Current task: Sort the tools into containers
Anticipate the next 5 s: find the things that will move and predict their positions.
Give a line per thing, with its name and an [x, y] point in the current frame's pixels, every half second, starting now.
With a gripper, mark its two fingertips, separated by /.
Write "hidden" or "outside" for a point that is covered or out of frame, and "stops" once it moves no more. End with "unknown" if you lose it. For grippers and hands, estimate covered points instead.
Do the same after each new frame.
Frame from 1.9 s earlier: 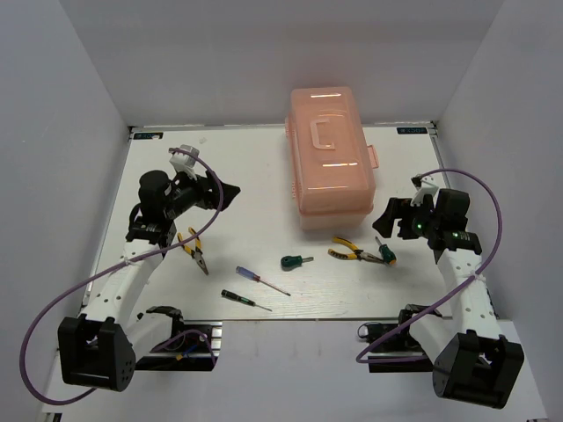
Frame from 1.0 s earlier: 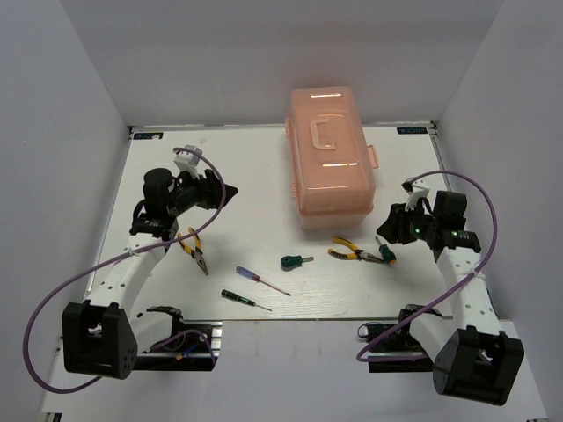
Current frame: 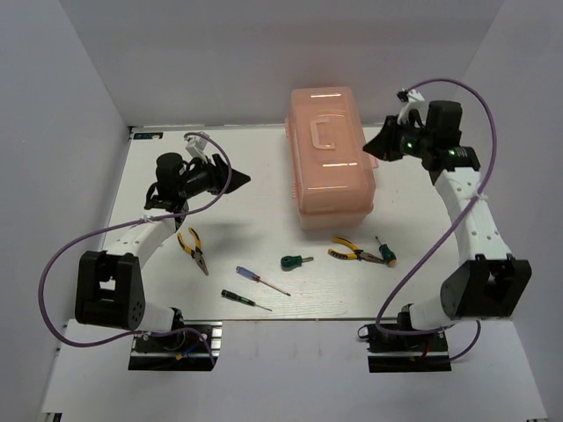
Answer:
robot's left gripper: [240, 177]/[249, 178] [241, 177]/[252, 179] [242, 177]/[253, 180] [244, 178]/[254, 180] [245, 179]/[254, 181] [245, 178]/[254, 180] [262, 150]/[270, 154] [295, 143]/[304, 147] [306, 138]/[318, 143] [308, 134]/[320, 138] [315, 135]/[328, 140]
robot's right gripper: [363, 147]/[365, 147] [315, 128]/[326, 126] [310, 130]/[323, 128] [313, 130]/[326, 129] [309, 134]/[322, 134] [307, 132]/[319, 136] [309, 130]/[318, 135] [310, 128]/[319, 134] stops

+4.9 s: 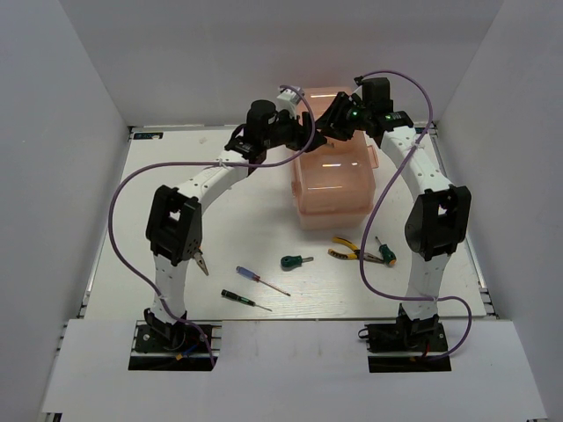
pink plastic toolbox: [332, 158] [332, 158] [332, 158] [332, 158] [332, 158] [331, 158] [330, 158] [330, 157] [323, 149] [312, 147] [306, 150]
robot's left gripper: [313, 135]/[326, 140] [317, 134]/[330, 138] [316, 133]/[329, 137] [317, 128]/[328, 130] [318, 126]/[328, 127] [319, 128]/[326, 128] [320, 128]/[326, 128] [318, 126]/[324, 126] [293, 115]/[300, 114] [257, 119]/[263, 119] [234, 140]/[238, 140]
robot's right gripper: [312, 126]/[319, 132] [313, 126]/[320, 131] [329, 121]/[340, 126] [368, 141]/[382, 146] [378, 151]/[392, 158] [374, 158]/[385, 166] [372, 160]/[373, 161] [374, 157]/[375, 158] [373, 155]/[374, 156] [375, 154]/[376, 155] [380, 153]/[381, 154]

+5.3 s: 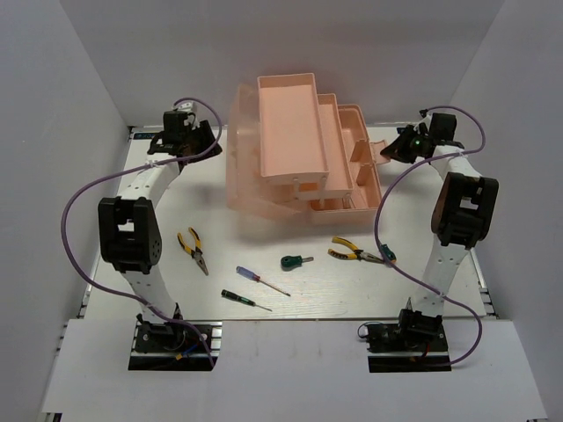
stubby green screwdriver with orange cap: [386, 252] [386, 252] [386, 252] [386, 252] [387, 252] [389, 253] [392, 256] [388, 250] [382, 228] [370, 202] [362, 198]
robot's left gripper: [206, 154]/[221, 149] [194, 161]/[212, 154] [209, 161]/[211, 161] [244, 213]/[256, 218] [252, 213]/[264, 223] [264, 227]/[278, 237] [287, 236]/[301, 252] [290, 238]/[303, 258] [288, 244]/[299, 263] [286, 250]/[294, 265] [286, 261]/[291, 271]
robot's right gripper: [384, 153]/[385, 154] [383, 150]/[393, 158] [395, 165]/[410, 167] [386, 238]/[392, 236] [384, 245]/[396, 242] [383, 251]/[394, 249] [386, 253]/[392, 251] [379, 248]/[385, 245] [372, 232]/[377, 228] [365, 187]/[373, 184] [361, 188]/[375, 185]

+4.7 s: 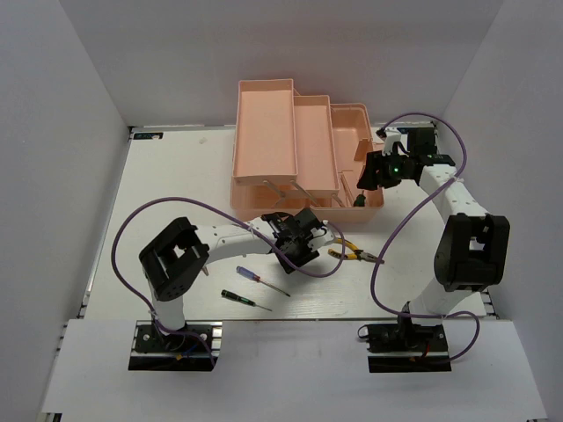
yellow and black pliers: [355, 251] [355, 251] [355, 251] [355, 251] [355, 251] [355, 251] [355, 251] [356, 251] [356, 252] [352, 246] [344, 206]
robot's left gripper: [286, 256]/[293, 269] [288, 262]/[293, 272] [352, 202]/[358, 214] [354, 169]/[362, 177] [346, 160]/[364, 176] [290, 180]/[307, 194] [252, 222]/[273, 237] [245, 223]/[267, 235] [240, 227]/[263, 239] [223, 228]/[248, 236] [198, 232]/[227, 233]
robot's right gripper: [359, 185]/[372, 182] [363, 203]/[377, 198] [393, 214]/[393, 214] [376, 223]/[388, 218] [366, 239]/[373, 230] [349, 251]/[354, 241] [350, 248]/[357, 239] [351, 246]/[353, 243] [351, 246]/[352, 244] [346, 254]/[346, 252] [338, 198]/[340, 196]

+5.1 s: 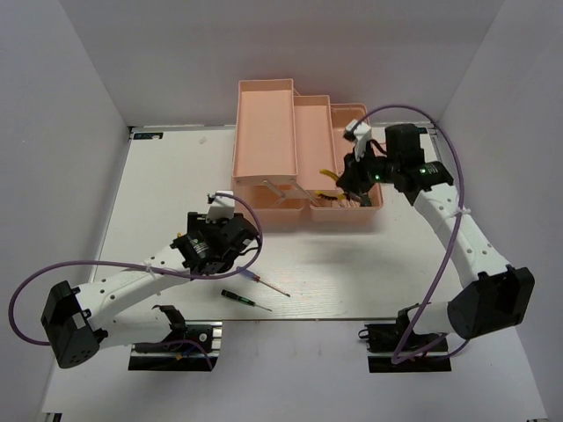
yellow and black pliers: [341, 188] [323, 136] [315, 141] [311, 153] [309, 152] [305, 160] stops
yellow and black pliers: [194, 250] hidden [194, 250] [194, 250] [194, 250] [194, 250] [194, 250] [196, 250] [200, 250] [200, 241] [229, 176]
robot's left gripper: [196, 232]/[225, 233] [187, 239]/[215, 231] [188, 246]/[214, 234] [186, 248]/[211, 236] [186, 249]/[211, 236] [187, 247]/[209, 236] [187, 243]/[204, 234] [189, 244]/[204, 236] [195, 239]/[200, 236] [191, 230]/[194, 228] [207, 169]/[211, 168]
robot's right gripper: [337, 182]/[339, 180] [325, 126]/[328, 126] [319, 133]/[321, 134] [313, 146]/[316, 147] [311, 140]/[319, 146] [334, 135]/[334, 135] [352, 185]/[352, 185] [361, 186]/[361, 186] [367, 188]/[367, 188] [363, 186]/[375, 188] [371, 186]/[371, 186]

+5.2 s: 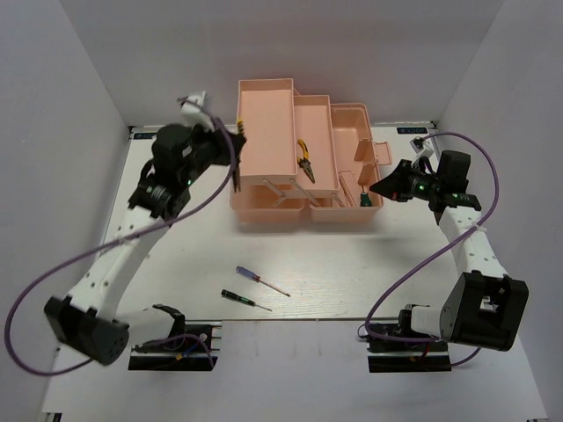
yellow and black pliers: [238, 156] [302, 132] [320, 134] [318, 150] [316, 158] stops
blue-handled screwdriver: [261, 280] [261, 280] [261, 280] [261, 280] [261, 280] [261, 280] [261, 280] [261, 280] [261, 280] [268, 264] [273, 253]
robot's left gripper: [241, 137]/[244, 137] [314, 116]/[316, 116] [329, 120]/[331, 120] [323, 127]/[337, 128] [334, 132]/[334, 132] [244, 211]/[265, 218] [194, 252]/[217, 243] [190, 246]/[195, 244] [188, 255]/[206, 247] [197, 263]/[214, 255] [218, 272]/[233, 265]
robot's right gripper: [371, 187]/[371, 187] [374, 187]/[374, 187] [378, 187]/[378, 187] [378, 187]/[381, 187] [358, 192]/[358, 192] [293, 243]/[294, 240] [267, 275]/[270, 268] [253, 283]/[257, 274] [255, 278]/[256, 277] [269, 273]/[270, 271] [255, 226]/[256, 224]

